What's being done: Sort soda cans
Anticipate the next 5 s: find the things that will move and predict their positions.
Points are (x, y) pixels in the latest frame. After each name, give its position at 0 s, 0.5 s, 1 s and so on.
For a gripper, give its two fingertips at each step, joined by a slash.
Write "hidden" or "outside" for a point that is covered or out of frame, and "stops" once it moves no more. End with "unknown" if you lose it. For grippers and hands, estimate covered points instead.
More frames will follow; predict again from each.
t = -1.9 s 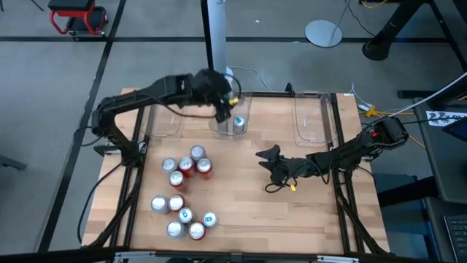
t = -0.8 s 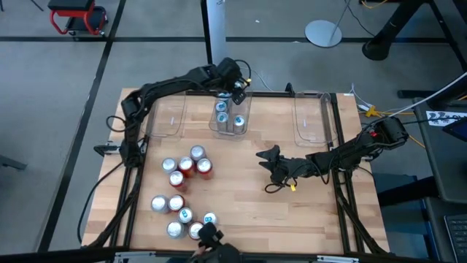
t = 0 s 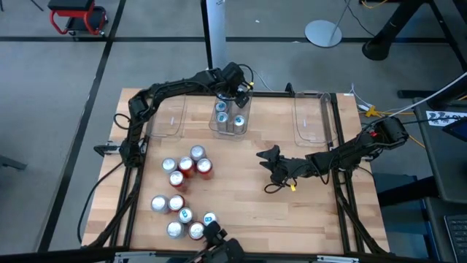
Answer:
robot's left gripper: (237, 90)/(243, 96) (235, 89)/(244, 97) (233, 82)/(242, 91) (225, 94)/(231, 106) (214, 123)/(219, 139) (200, 151)/(204, 167) (192, 167)/(196, 183) (203, 197)/(199, 215) (211, 204)/(209, 221) (212, 208)/(208, 224) (215, 206)/(211, 222)

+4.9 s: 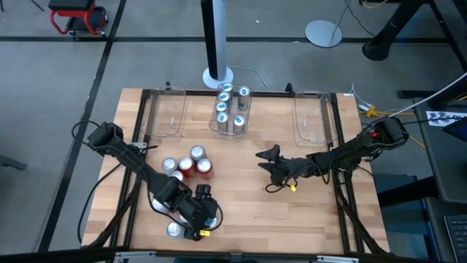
slim silver can with blue tab: (210, 220) (215, 213) (217, 209) (217, 209) (219, 208) (224, 200) (233, 165) (230, 111) (232, 94) (235, 95) (239, 99)
robot's left gripper: (214, 208)/(210, 225) (219, 198)/(216, 214) (216, 201)/(213, 218) (221, 201)/(218, 217) (222, 200)/(219, 215) (227, 199)/(224, 212) (233, 158)/(233, 172) (231, 103)/(235, 115) (233, 87)/(238, 97) (235, 90)/(240, 97) (239, 95)/(245, 103)

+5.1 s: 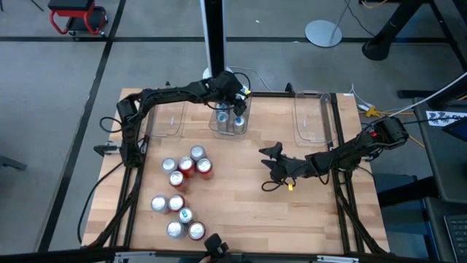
robot's left gripper: (239, 96)/(245, 103) (239, 95)/(246, 102) (239, 93)/(246, 101) (221, 111)/(226, 123) (188, 157)/(190, 170) (179, 189)/(179, 204) (186, 200)/(186, 214) (186, 197)/(186, 218) (187, 203)/(189, 225) stops

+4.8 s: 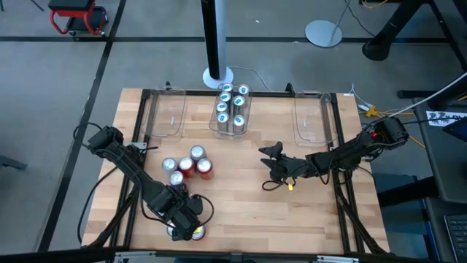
robot's left gripper: (188, 204)/(188, 226) (188, 203)/(189, 223) (188, 206)/(189, 219) (189, 202)/(189, 215) (199, 184)/(199, 198) (215, 143)/(217, 157) (223, 99)/(227, 111) (223, 95)/(228, 106) (225, 97)/(229, 107) (223, 100)/(226, 110) (223, 102)/(226, 112)

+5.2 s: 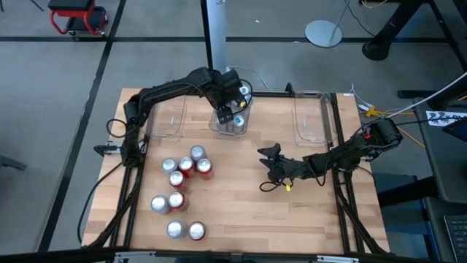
robot's left gripper: (223, 103)/(227, 113) (225, 106)/(228, 116) (230, 105)/(233, 116) (224, 99)/(228, 111) (209, 108)/(213, 122) (193, 132)/(195, 147) (193, 145)/(192, 159) (189, 144)/(189, 158) stops
robot's right gripper: (260, 160)/(258, 151) (260, 160)/(258, 151) (261, 160)/(258, 151) (261, 160)/(258, 151) (260, 161)/(258, 152) (253, 167)/(251, 157) (226, 170)/(221, 158) (208, 171)/(205, 156) (208, 172)/(205, 156) (203, 174)/(202, 156) (202, 177)/(201, 159)

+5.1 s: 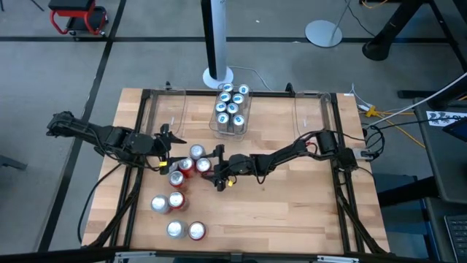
red soda can: (205, 169) (205, 169) (204, 168) (205, 168) (211, 160) (234, 140) (265, 117) (282, 103) hidden (293, 91) (291, 94)
clear plastic bin: (314, 119) (314, 119) (314, 119) (314, 119) (314, 119) (314, 119) (314, 119) (314, 119) (313, 118) (310, 115) (306, 113)
robot's right gripper: (202, 177)/(201, 159) (202, 176)/(201, 158) (200, 175)/(199, 157) (201, 174)/(199, 159) (206, 167)/(203, 152) (226, 147)/(225, 131) (263, 121)/(265, 105) (285, 101)/(288, 87) (287, 94)/(293, 81) (290, 97)/(296, 84) (285, 98)/(292, 87)

